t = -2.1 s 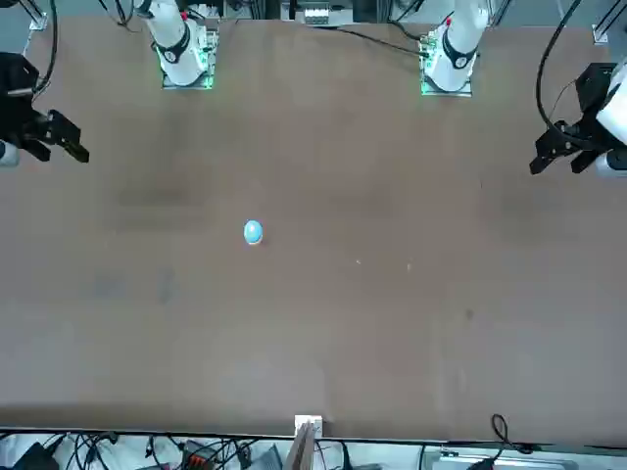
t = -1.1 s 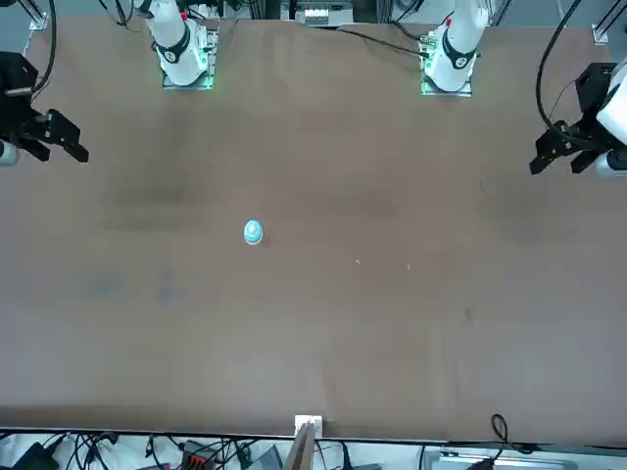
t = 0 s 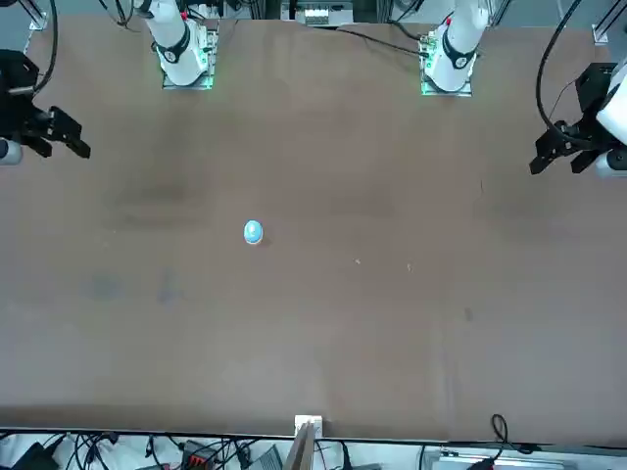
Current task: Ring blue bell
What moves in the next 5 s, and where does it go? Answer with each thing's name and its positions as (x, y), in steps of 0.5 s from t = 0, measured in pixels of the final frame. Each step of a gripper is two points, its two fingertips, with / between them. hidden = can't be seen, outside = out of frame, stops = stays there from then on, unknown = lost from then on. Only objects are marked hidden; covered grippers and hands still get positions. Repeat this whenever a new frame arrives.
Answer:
left gripper: (88, 157)/(49, 156) (89, 158)/(52, 156) (90, 163)/(62, 162) (95, 172)/(85, 171) (118, 173)/(113, 174) (175, 191)/(171, 193) (230, 211)/(226, 214) (243, 220)/(240, 222) (248, 216)/(245, 218) (253, 216)/(251, 218) (256, 220)/(254, 222)

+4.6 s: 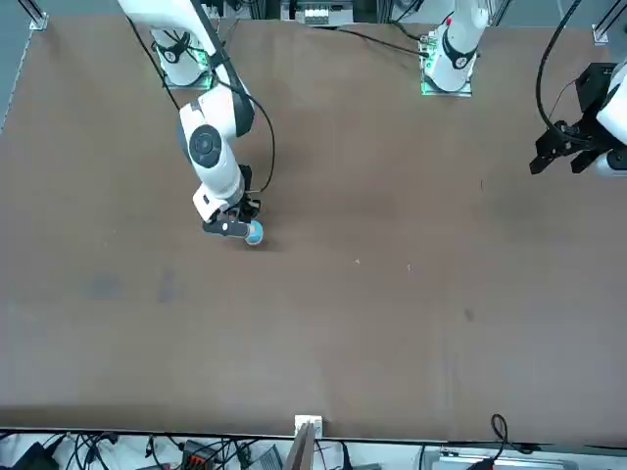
left gripper: (255, 216)/(252, 218) (257, 221)/(254, 223) (258, 222)/(255, 224) (258, 224)/(255, 226) (258, 228)/(255, 230) (259, 229)/(256, 231) (256, 218)/(253, 220) (234, 209)/(230, 211) (200, 204)/(196, 206) (150, 204)/(145, 205) (98, 201)/(92, 202)

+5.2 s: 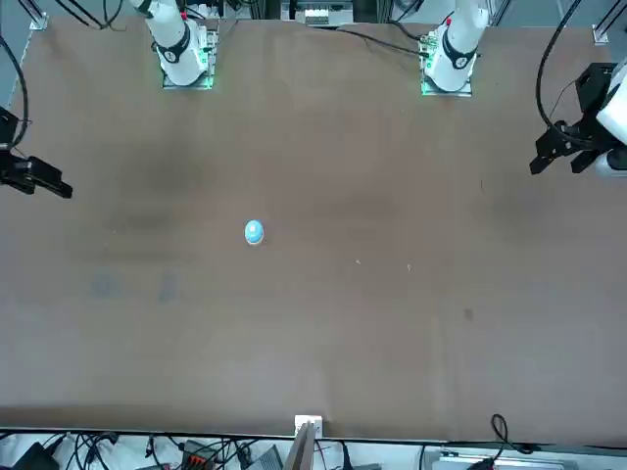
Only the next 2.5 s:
left gripper: (71, 197)/(63, 196) (67, 183)/(26, 179) (75, 151)/(35, 151) (78, 150)/(39, 151) (72, 152)/(31, 153) (72, 161)/(31, 161)

